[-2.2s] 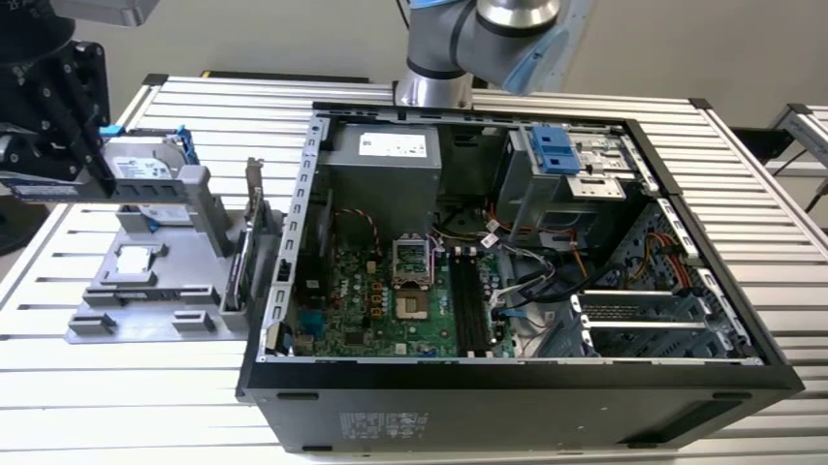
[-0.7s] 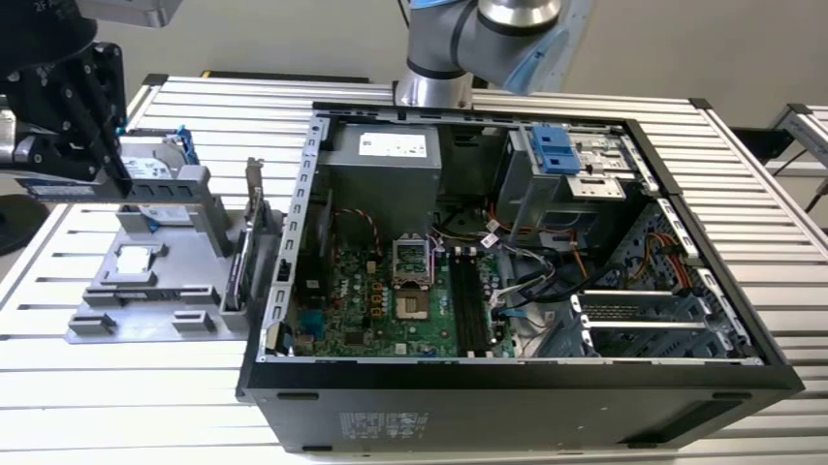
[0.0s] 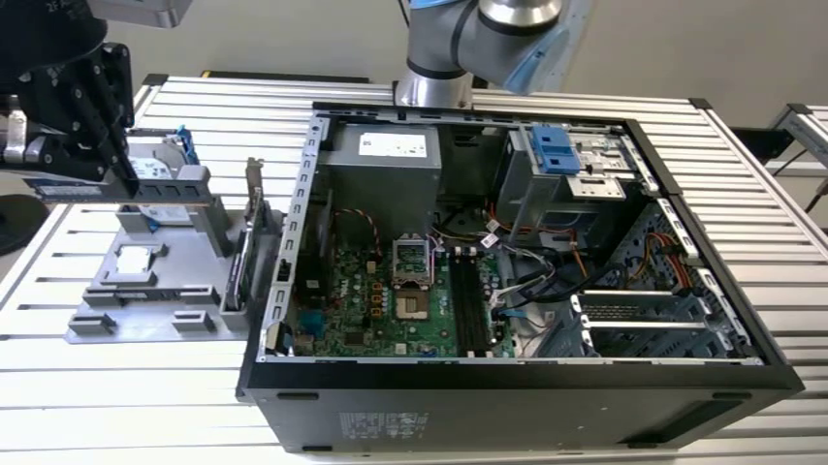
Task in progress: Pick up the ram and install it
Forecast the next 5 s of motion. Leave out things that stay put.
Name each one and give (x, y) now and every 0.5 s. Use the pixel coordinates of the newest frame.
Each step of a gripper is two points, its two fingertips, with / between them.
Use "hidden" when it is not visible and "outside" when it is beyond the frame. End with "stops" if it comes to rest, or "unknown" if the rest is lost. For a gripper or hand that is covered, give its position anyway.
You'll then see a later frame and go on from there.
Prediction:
RAM stick: (122, 191) (128, 191) (134, 191) (140, 191) (145, 191) (150, 191) (159, 192) (169, 192) (179, 192) (186, 192) (191, 192)
gripper: (125, 189)/(125, 189) (131, 189)/(131, 189) (137, 190)/(137, 190) (143, 190)/(143, 190) (149, 190)/(149, 190) (154, 190)/(154, 190) (160, 190)/(160, 190) (168, 190)/(168, 190) (183, 190)/(183, 190) (190, 191)/(190, 191) (195, 191)/(195, 191)

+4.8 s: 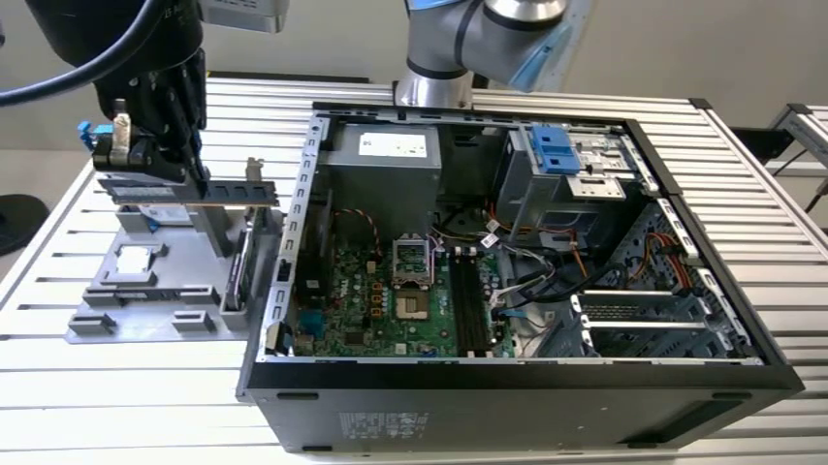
RAM stick: (189, 192) (195, 192) (201, 192) (206, 192) (212, 192) (218, 192) (223, 192) (227, 192) (233, 192) (238, 192) (245, 192)
gripper: (193, 191)/(193, 191) (199, 191)/(199, 191) (204, 191)/(204, 191) (209, 191)/(209, 191) (215, 191)/(215, 191) (220, 191)/(220, 191) (226, 191)/(226, 191) (232, 191)/(232, 191) (237, 192)/(237, 192) (243, 192)/(243, 192) (249, 192)/(249, 192)

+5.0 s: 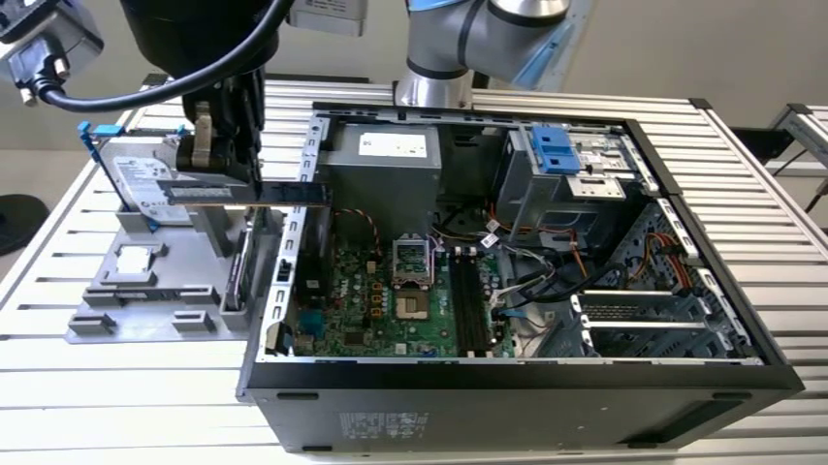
RAM stick: (245, 192) (251, 192) (258, 192) (267, 192) (274, 192) (282, 192) (290, 192) (297, 192) (304, 192) (312, 192) (318, 192)
gripper: (249, 192)/(249, 192) (256, 192)/(256, 192) (264, 192)/(264, 192) (271, 192)/(271, 192) (279, 192)/(279, 192) (286, 192)/(286, 192) (293, 192)/(293, 192) (300, 193)/(300, 193) (307, 193)/(307, 193) (314, 193)/(314, 193) (321, 193)/(321, 193)

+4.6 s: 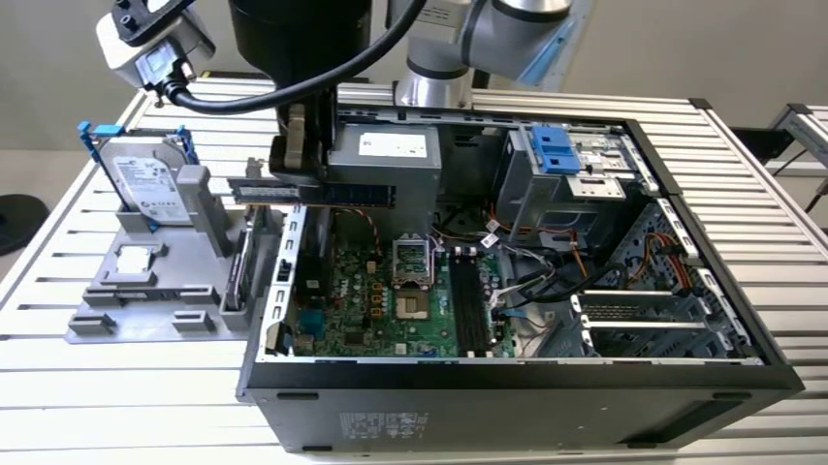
RAM stick: (313, 192) (320, 192) (327, 192) (336, 192) (344, 192) (352, 192) (360, 192) (366, 192) (372, 192) (378, 192) (384, 193)
gripper: (315, 193)/(315, 193) (323, 193)/(323, 193) (332, 193)/(332, 193) (340, 193)/(340, 193) (348, 193)/(348, 193) (355, 193)/(355, 193) (362, 194)/(362, 194) (369, 194)/(369, 194) (375, 194)/(375, 194) (381, 194)/(381, 194) (388, 194)/(388, 194)

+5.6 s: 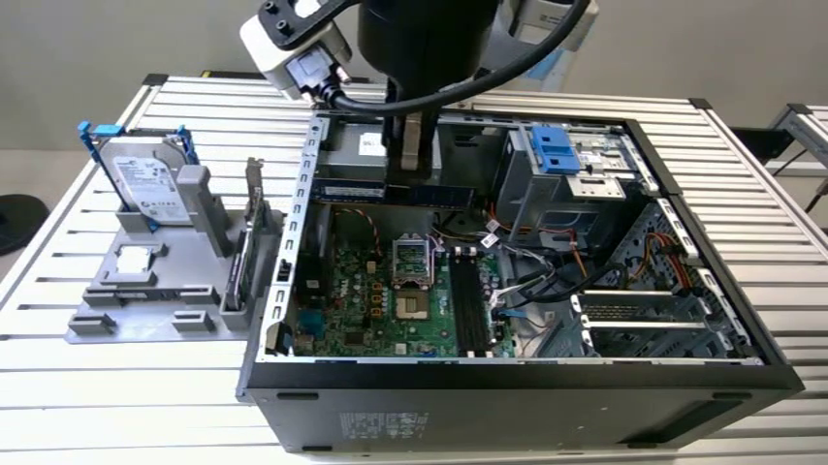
RAM stick: (392, 194) (401, 194) (409, 194) (416, 194) (423, 194) (431, 194) (437, 194) (443, 194) (449, 194) (455, 195) (461, 195)
gripper: (397, 194)/(397, 194) (405, 194)/(405, 194) (412, 194)/(412, 194) (419, 195)/(419, 195) (426, 195)/(426, 195) (432, 195)/(432, 195) (438, 195)/(438, 195) (444, 195)/(444, 195) (450, 195)/(450, 195) (456, 195)/(456, 195) (461, 196)/(461, 196)

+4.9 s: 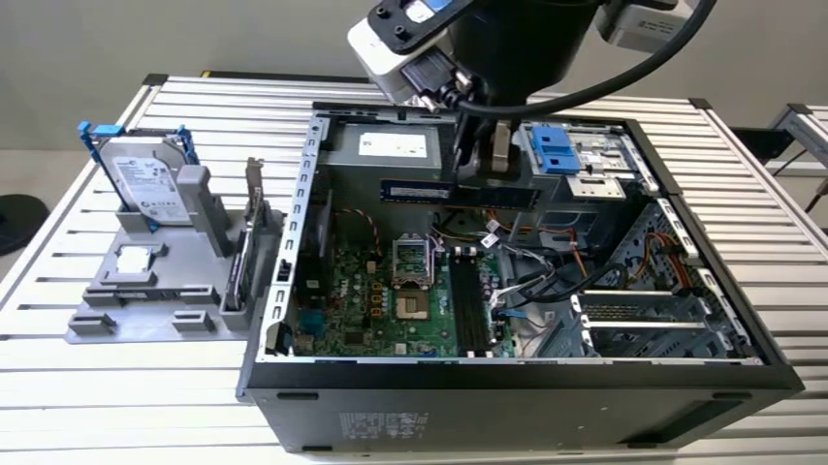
RAM stick: (459, 195) (466, 195) (473, 195) (480, 195) (487, 195) (494, 195) (500, 195) (507, 195) stops
gripper: (460, 195)/(460, 195) (466, 196)/(466, 196) (473, 196)/(473, 196) (481, 196)/(481, 196) (489, 196)/(489, 196) (497, 196)/(497, 196) (503, 196)/(503, 196) (508, 196)/(508, 196) (511, 196)/(511, 196) stops

